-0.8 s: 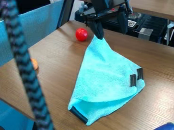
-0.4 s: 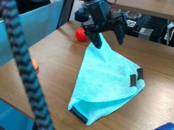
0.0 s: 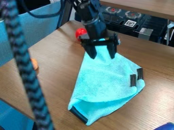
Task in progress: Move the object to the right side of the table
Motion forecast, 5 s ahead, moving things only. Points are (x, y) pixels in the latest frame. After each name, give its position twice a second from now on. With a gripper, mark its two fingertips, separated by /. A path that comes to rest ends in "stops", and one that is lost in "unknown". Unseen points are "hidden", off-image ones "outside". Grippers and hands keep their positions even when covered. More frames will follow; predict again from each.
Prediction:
turquoise cloth: (104, 82) (104, 82) (104, 82) (110, 80) (123, 80) (140, 84) (152, 87) (145, 87) (121, 82) (91, 73) (87, 71)
red ball: (82, 34) (82, 34) (82, 34) (82, 34) (82, 34) (82, 34) (82, 34) (82, 34) (82, 34) hidden (75, 31)
black robot gripper: (93, 58)/(113, 58) (89, 70)/(106, 77) (91, 75)/(107, 84) (96, 76)/(112, 84) (108, 77)/(125, 85) (123, 80)/(142, 88) (134, 84)/(154, 92) (128, 84)/(146, 93) (105, 79)/(122, 87) (78, 71)/(94, 77) (74, 70)/(89, 76)

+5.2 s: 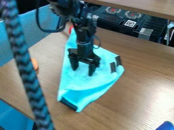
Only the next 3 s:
turquoise cloth: (87, 71) (112, 75) (133, 81) (141, 86) (140, 90) (139, 94) (139, 97)
black robot gripper: (74, 70)/(90, 76) (97, 73)/(114, 80) (116, 79)/(134, 86) (122, 81)/(140, 90) (119, 82)/(136, 92) (116, 83)/(132, 93) (114, 83)/(130, 94)

